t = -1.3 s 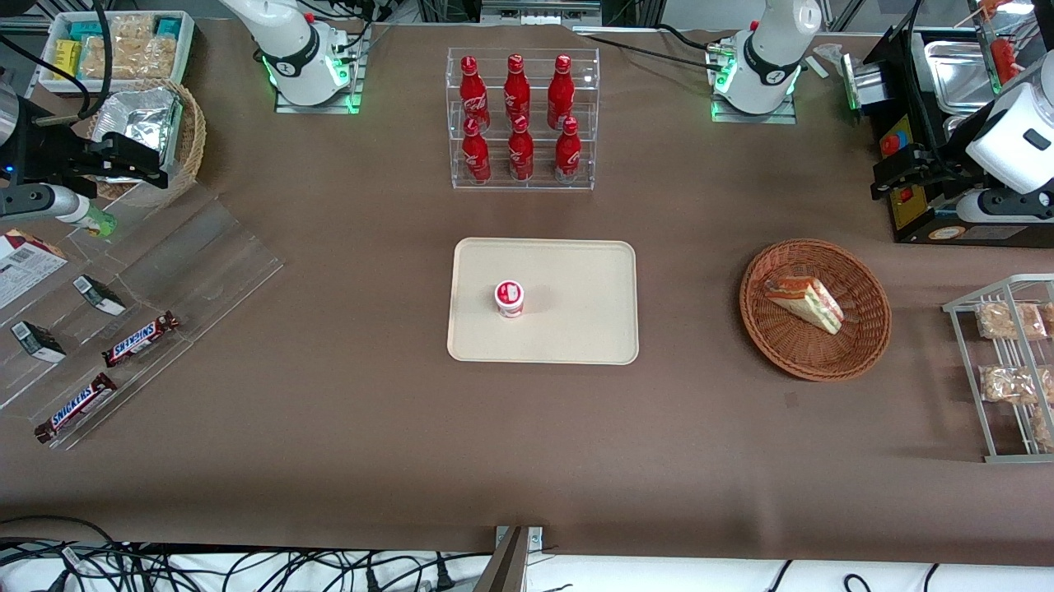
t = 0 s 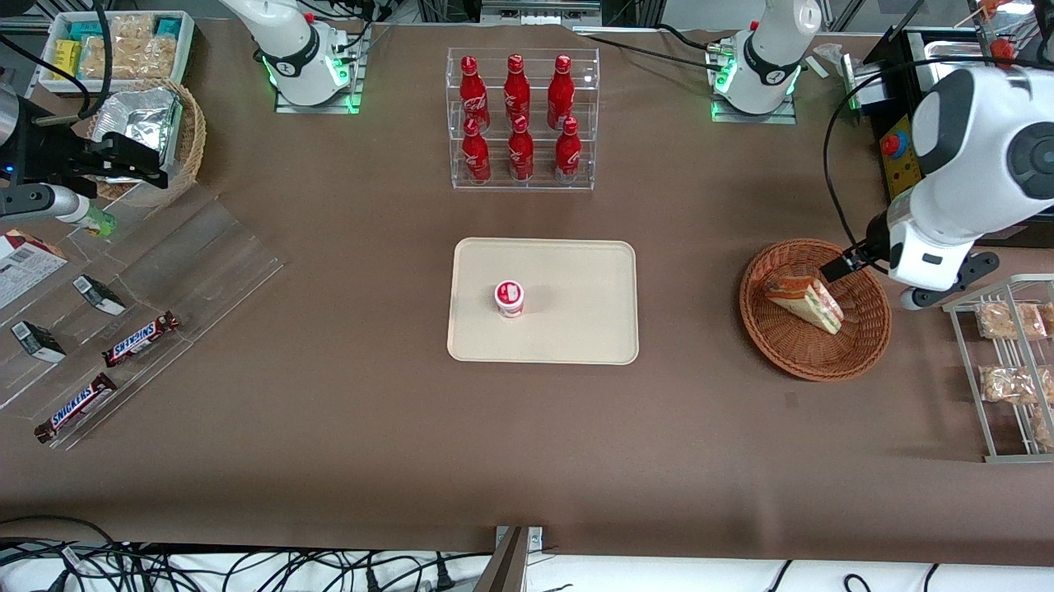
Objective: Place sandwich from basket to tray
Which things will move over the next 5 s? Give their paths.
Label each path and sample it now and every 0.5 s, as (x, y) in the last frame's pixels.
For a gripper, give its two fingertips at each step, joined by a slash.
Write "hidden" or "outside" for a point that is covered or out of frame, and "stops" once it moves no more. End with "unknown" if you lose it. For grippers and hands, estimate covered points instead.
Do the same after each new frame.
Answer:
wrapped triangular sandwich: (805, 303) (805, 303) (805, 303) (805, 303) (805, 303) (813, 305) (836, 304) (815, 294) (764, 283) (681, 279) (614, 289)
gripper: (827, 275)/(872, 249) (813, 294)/(844, 260) (803, 313)/(828, 277) (795, 317)/(819, 282) (796, 310)/(812, 286) (803, 306)/(811, 295) (833, 297)/(840, 290) (833, 284)/(842, 279) (764, 269)/(775, 268) (677, 252)/(688, 254) (609, 272)/(619, 272)

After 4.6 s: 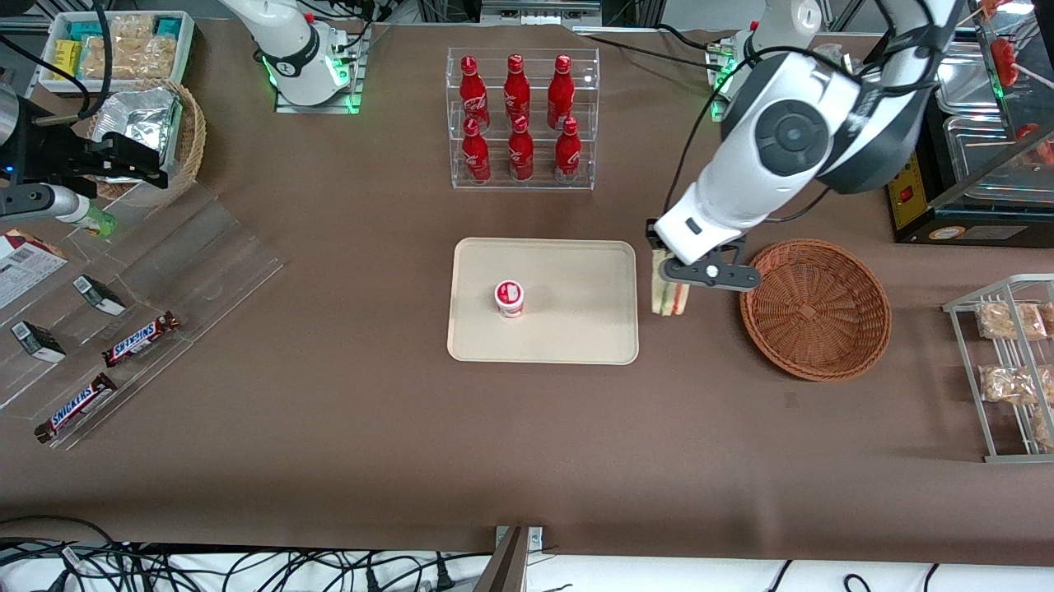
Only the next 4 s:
wrapped triangular sandwich: (669, 278) (612, 290) (603, 293) (594, 296) stops
gripper: (666, 253)/(677, 255) (601, 275)/(611, 275) (586, 282)/(593, 283) (581, 286)/(594, 286) (567, 294)/(611, 290) (628, 302)/(680, 286) (700, 278)/(756, 255) (799, 257)/(860, 242) (880, 205)/(948, 205)

